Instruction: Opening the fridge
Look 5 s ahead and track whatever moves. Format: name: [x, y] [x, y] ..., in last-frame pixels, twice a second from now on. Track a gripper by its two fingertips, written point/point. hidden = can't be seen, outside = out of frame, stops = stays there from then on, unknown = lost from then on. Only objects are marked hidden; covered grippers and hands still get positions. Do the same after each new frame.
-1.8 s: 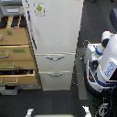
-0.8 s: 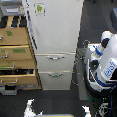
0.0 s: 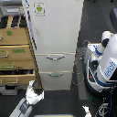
robot's right gripper: [37, 81]/[43, 89] [36, 66]/[43, 73] [36, 51]/[44, 57] [35, 41]/[43, 45] [31, 38]/[40, 40] [29, 35]/[38, 36] [26, 30]/[35, 30] [26, 31]/[33, 31] [31, 34]/[34, 34] [31, 35]/[33, 34] [32, 36]/[33, 36]

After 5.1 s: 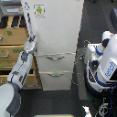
white fridge door: [53, 25] [52, 29] [54, 32] [57, 35] [61, 37] [67, 40] [74, 41] [87, 41] [95, 39] [99, 35] [102, 31]
robot's right gripper: [31, 37]/[33, 37] [23, 41]/[24, 41] outside outside outside [13, 62]/[20, 68] [37, 48]/[43, 54] [67, 35]/[74, 44] [102, 37]/[110, 50] outside [107, 47]/[115, 67]

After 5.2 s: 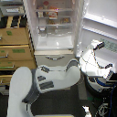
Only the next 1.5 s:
robot's right gripper: [103, 45]/[111, 63] [78, 46]/[87, 58] [46, 56]/[54, 63] [22, 78]/[28, 83]

